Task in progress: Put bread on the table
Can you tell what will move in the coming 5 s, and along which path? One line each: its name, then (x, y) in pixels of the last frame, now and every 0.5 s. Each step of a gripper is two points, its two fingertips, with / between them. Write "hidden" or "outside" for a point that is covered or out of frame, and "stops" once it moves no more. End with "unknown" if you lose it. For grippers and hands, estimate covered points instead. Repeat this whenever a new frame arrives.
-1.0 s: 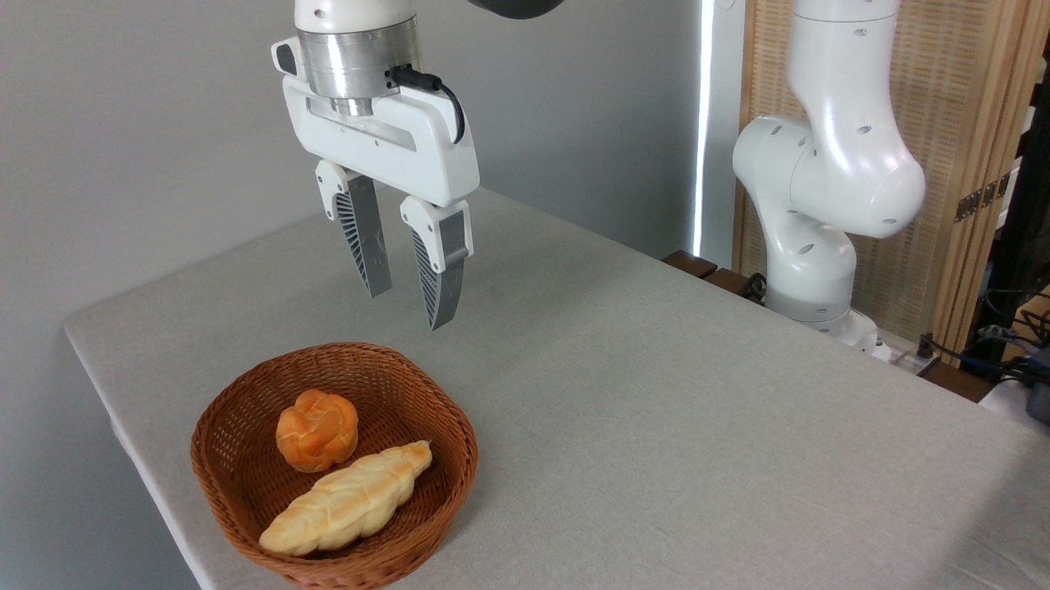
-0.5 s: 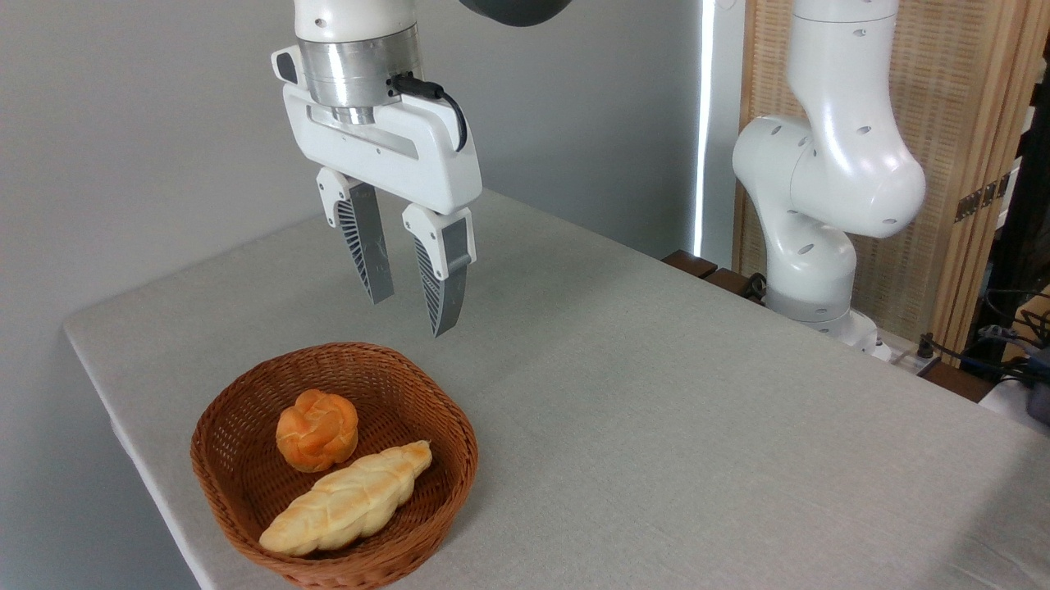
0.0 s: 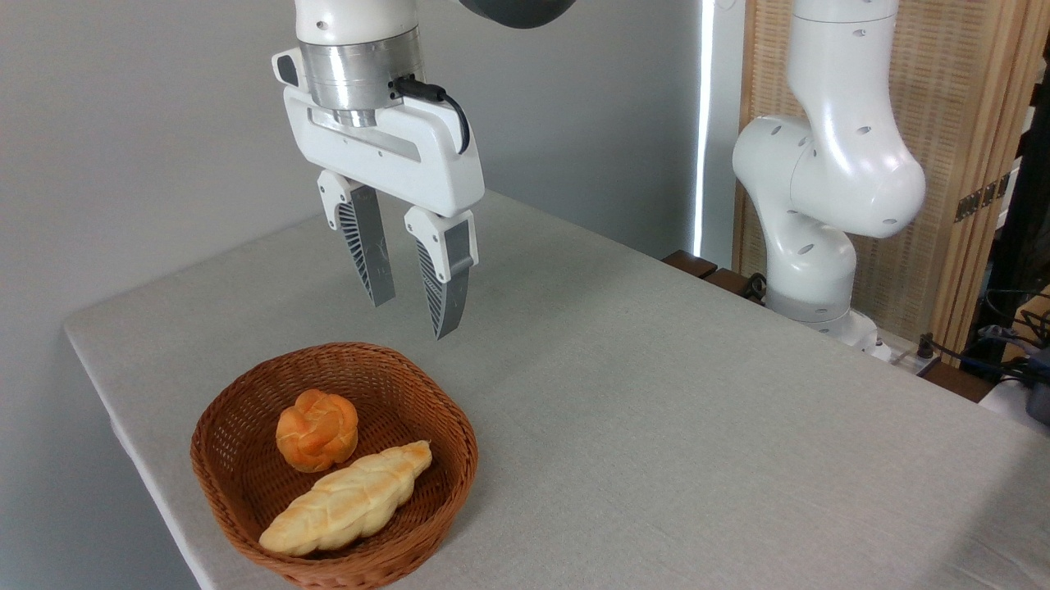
round orange bread roll: (317, 431) (317, 431) (317, 431) (317, 431) (317, 431) (317, 426) (313, 428) (310, 426) (372, 395) (433, 364) (484, 338)
white gripper with gray fingers: (386, 302)/(446, 336) (378, 303)/(439, 338) (344, 313)/(403, 352) (333, 347)/(378, 390) (324, 370)/(359, 417) (310, 403)/(336, 446) (305, 408)/(330, 451) (308, 418)/(323, 438) (368, 385)/(385, 403) (428, 351)/(447, 369) (477, 324)/(498, 340)

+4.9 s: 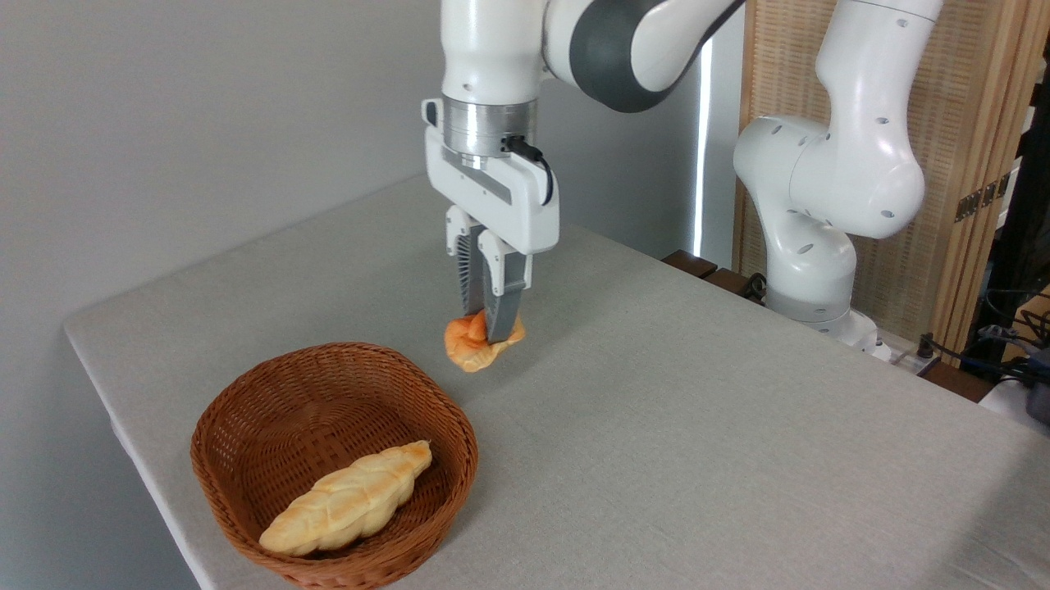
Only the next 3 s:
round orange bread roll: (482, 339) (489, 333) (503, 341) (521, 358) (535, 372) stops
white gripper with gray fingers: (476, 325)/(497, 341) (484, 320)/(504, 339) (480, 309)/(503, 333) (467, 295)/(497, 327) (450, 273)/(491, 311) (389, 267)/(439, 300) (382, 274)/(433, 305)

